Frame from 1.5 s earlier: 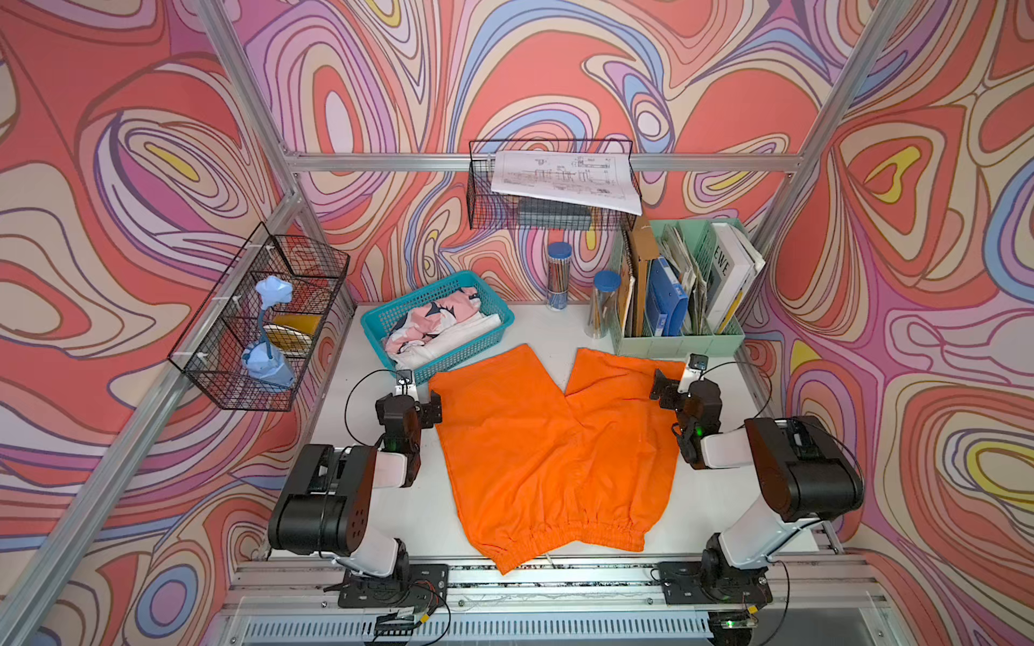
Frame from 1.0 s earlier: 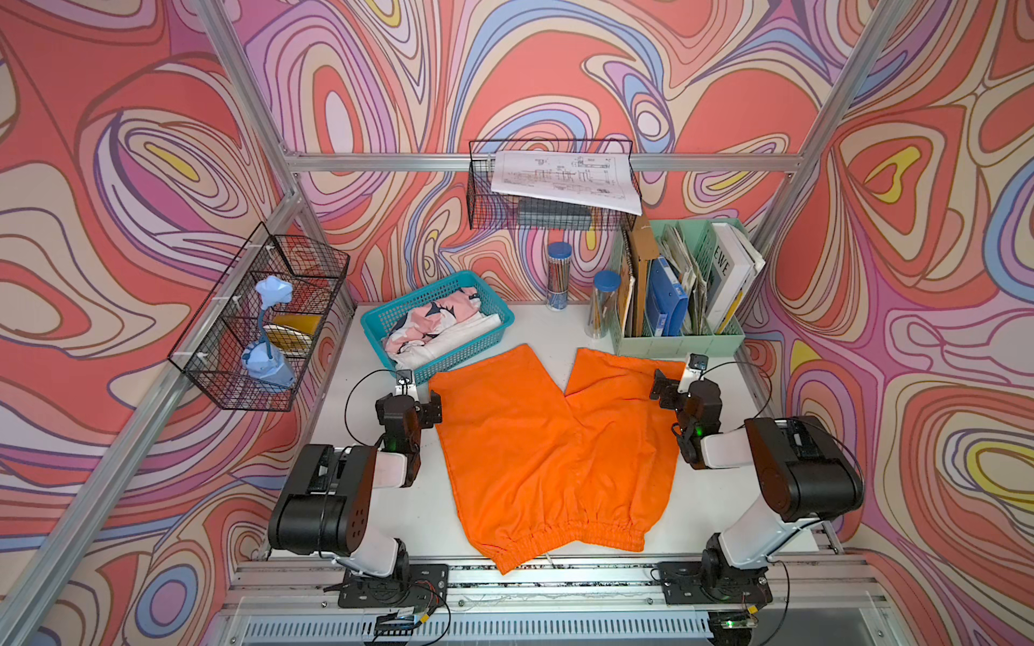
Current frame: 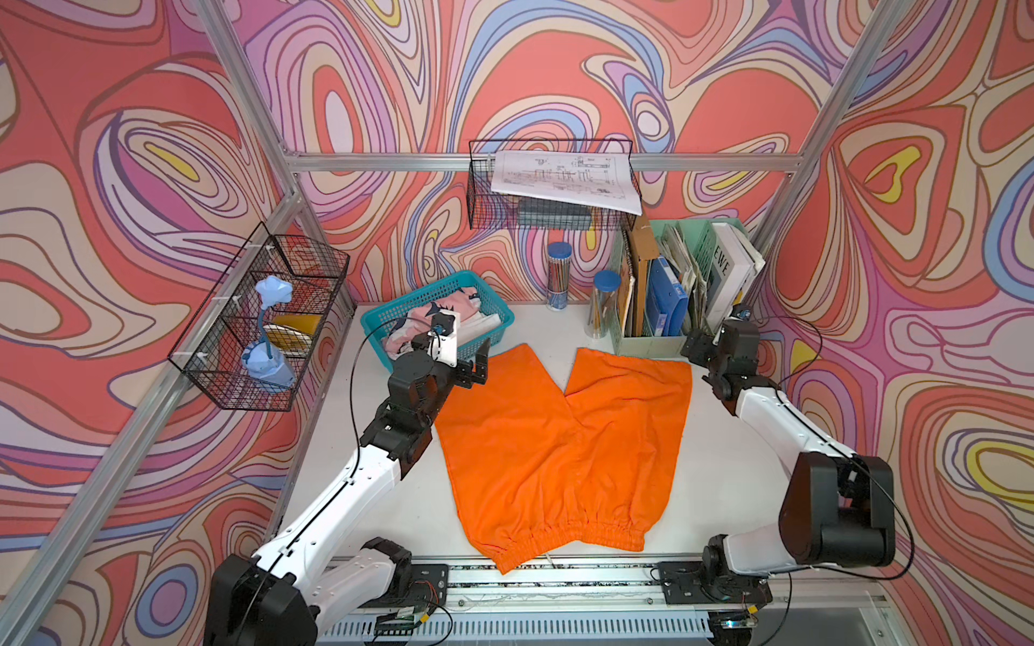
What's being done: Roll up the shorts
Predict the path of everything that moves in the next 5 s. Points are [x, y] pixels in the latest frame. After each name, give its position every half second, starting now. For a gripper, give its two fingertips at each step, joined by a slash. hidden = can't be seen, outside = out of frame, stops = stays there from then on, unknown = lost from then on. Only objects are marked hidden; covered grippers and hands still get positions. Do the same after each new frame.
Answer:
robot's left gripper: [445, 328]/[489, 340] [557, 364]/[591, 398] [605, 430]/[629, 473] [628, 466]/[650, 508] [637, 480]/[657, 523] [629, 485]/[648, 525] [637, 488]/[657, 531] [637, 494]/[656, 535] [643, 498]/[660, 534] [644, 514]/[649, 523] [666, 503]/[667, 504]
robot's right gripper: [692, 334]/[728, 348] [683, 363]/[710, 378] [677, 371]/[703, 386] [670, 374]/[692, 388] [670, 372]/[692, 386] [669, 373]/[688, 385] [668, 372]/[687, 384] [668, 372]/[685, 384] [667, 372]/[684, 383] [671, 381]/[673, 383] [706, 364]/[707, 365]

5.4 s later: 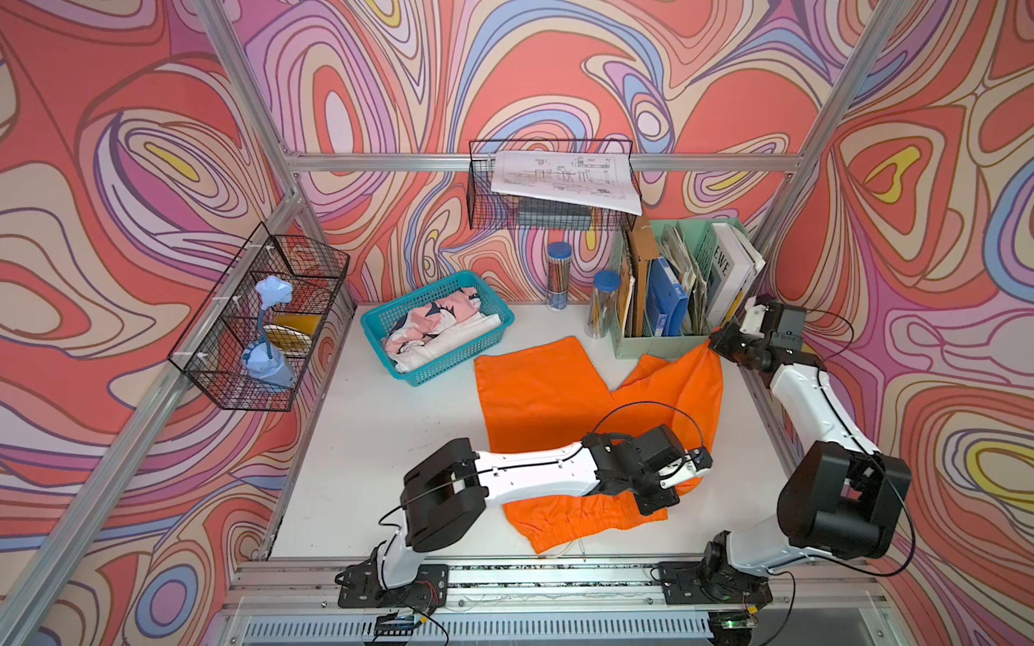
orange shorts: [590, 436] [561, 417] [549, 428] [550, 433] [551, 438] [551, 437] [551, 433] [554, 428] stops
robot's left gripper: [670, 490]/[671, 492] [610, 477]/[611, 478] [545, 486]/[550, 490] [501, 481]/[540, 498] [523, 425]/[537, 431] [561, 426]/[562, 427] [532, 417]/[533, 417] [491, 424]/[492, 424] [511, 388]/[538, 398] [561, 448]/[562, 448] [559, 453]/[560, 453]
robot's right gripper: [712, 335]/[713, 336] [586, 295]/[587, 294] [507, 341]/[508, 340] [495, 364]/[516, 356] [563, 344]/[566, 343] [573, 385]/[575, 385] [587, 382]/[588, 382] [586, 367]/[587, 367] [591, 351]/[618, 351] [598, 440]/[627, 447] [592, 479]/[617, 491]

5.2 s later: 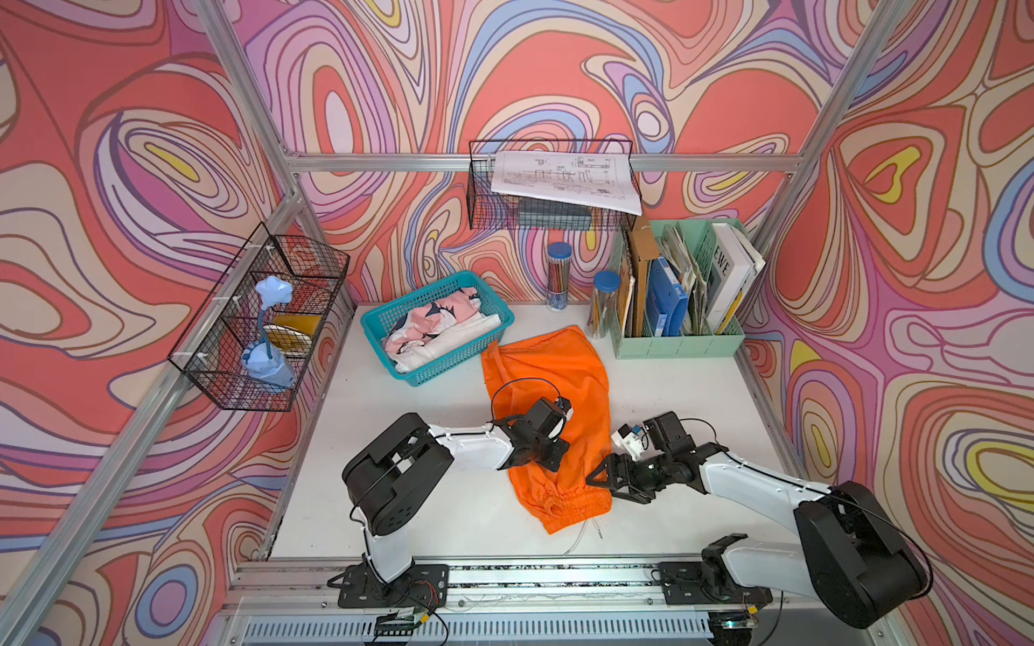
orange shorts: [553, 425] [553, 423] [553, 422] [553, 404] [553, 396] stops
robot's left gripper: [559, 450]/[560, 450] [561, 445]/[562, 446] [550, 438]/[558, 443] [553, 438]/[567, 462] [566, 450]/[577, 486] [562, 453]/[572, 494] [552, 448]/[563, 480] [557, 464]/[557, 466] [555, 460]/[556, 464] [560, 468]/[561, 472] [572, 448]/[573, 451]
robot's right gripper: [588, 482]/[610, 494] [589, 494]/[602, 503] [588, 490]/[590, 492] [577, 464]/[578, 468] [576, 463]/[577, 467] [578, 460]/[579, 464] [579, 459]/[579, 463] [581, 460]/[582, 463] [582, 443]/[592, 467] [604, 430]/[622, 449] [637, 422]/[658, 422]

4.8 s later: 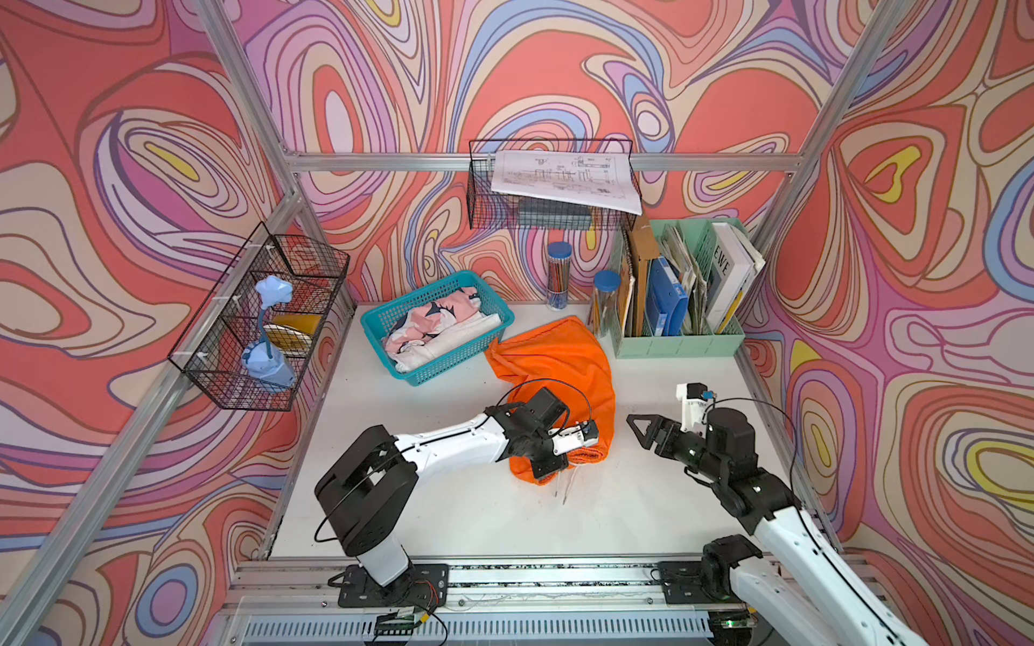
robot's left gripper: [564, 460]/[565, 464] [569, 443]/[569, 446] [561, 442]/[561, 444] [559, 433]/[560, 435] [558, 434]/[559, 436] [556, 437]/[556, 438] [554, 436]/[555, 437] [550, 435]/[559, 449] [541, 403]/[552, 427] [535, 381]/[551, 421] [541, 421]/[548, 464]
robot's right gripper: [630, 418]/[651, 425] [627, 422]/[649, 418] [597, 439]/[615, 414] [598, 464]/[601, 435] [587, 462]/[583, 439] [576, 447]/[573, 427] [572, 435]/[571, 430] [577, 438]/[577, 436] [593, 453]/[593, 451] [582, 444]/[582, 442] [578, 449]/[579, 448]

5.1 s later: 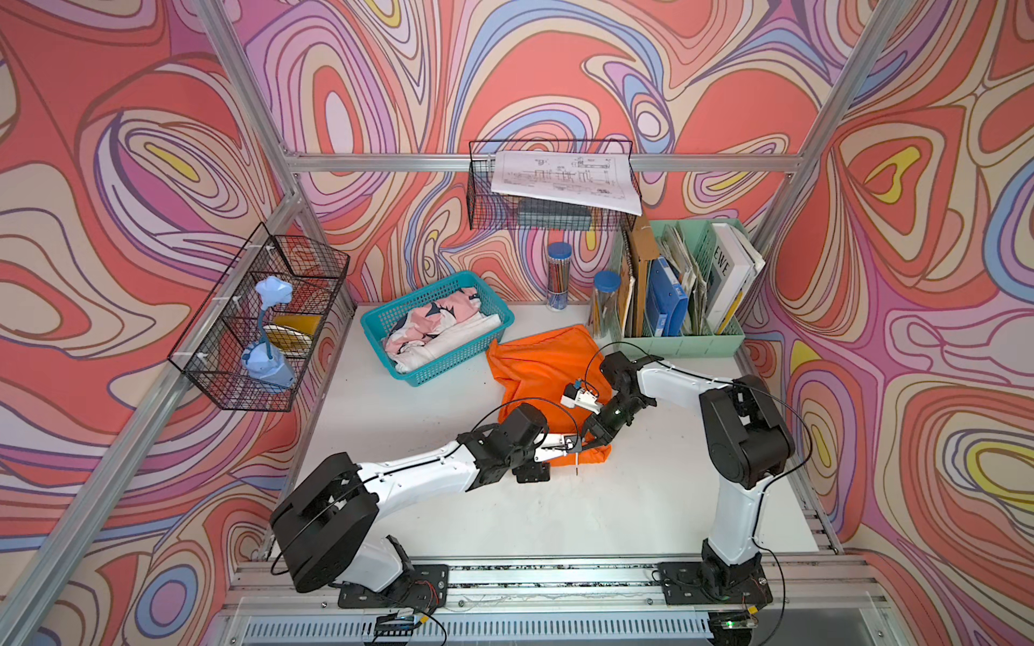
robot's left gripper: [542, 420]/[547, 462] [557, 433]/[557, 469] [553, 432]/[553, 467] [553, 432]/[552, 465] [553, 444]/[553, 451] [551, 455]/[551, 459] [552, 455]/[552, 459] [552, 451]/[553, 453] [551, 453]/[552, 455] stops
robot's right gripper: [578, 449]/[578, 448] [580, 447]/[581, 447] [581, 447]/[582, 447] [581, 448]/[582, 448] [581, 448]/[583, 447] [595, 414]/[618, 418] [624, 392]/[656, 382] [596, 433]/[617, 396] [582, 476]/[583, 435] [581, 471]/[579, 442] [578, 455]/[579, 452]

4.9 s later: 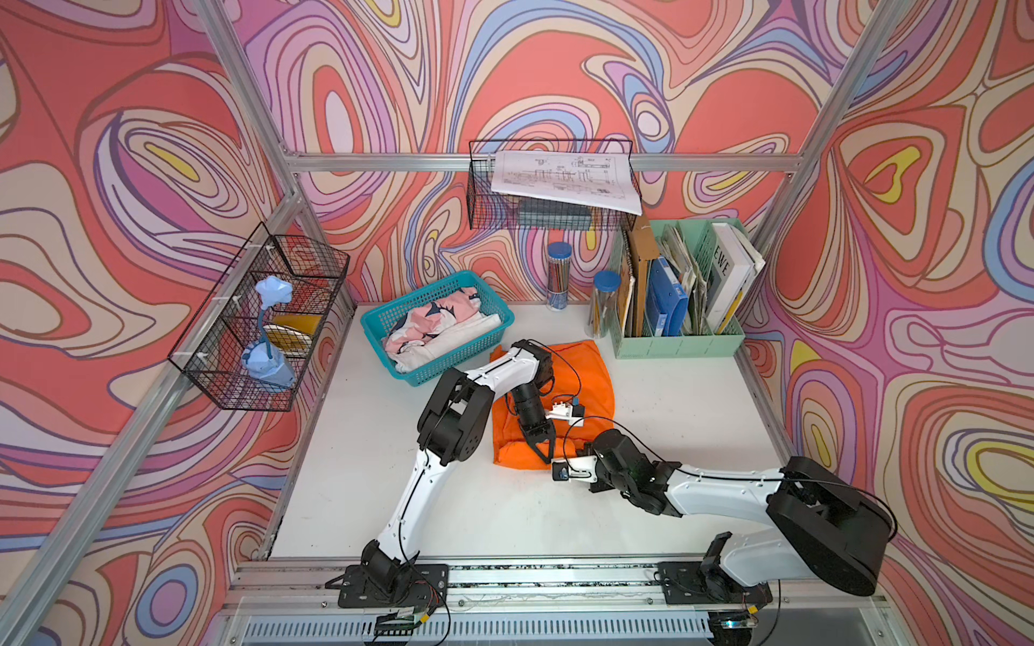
orange shorts: [553, 404] [554, 399] [555, 408] [557, 412] [559, 412] [560, 412] [561, 411] [564, 419] stops
robot's left gripper: [546, 459]/[549, 464] [529, 402]/[542, 432] [532, 378]/[549, 418] [549, 425]/[552, 469] [547, 419]/[545, 459] [549, 431]/[548, 448] [549, 440]/[549, 442] [546, 451]/[546, 456] [554, 444]/[554, 448] [553, 450]/[553, 453] [551, 454]/[553, 456]
robot's right gripper: [578, 455]/[578, 453] [586, 441]/[587, 437] [578, 454]/[579, 451] [579, 451]/[580, 449] [581, 455]/[582, 454] [581, 457]/[582, 456] [580, 457]/[583, 455] [596, 421]/[619, 414] [621, 390]/[652, 368] [603, 443]/[620, 402] [591, 488]/[590, 447]

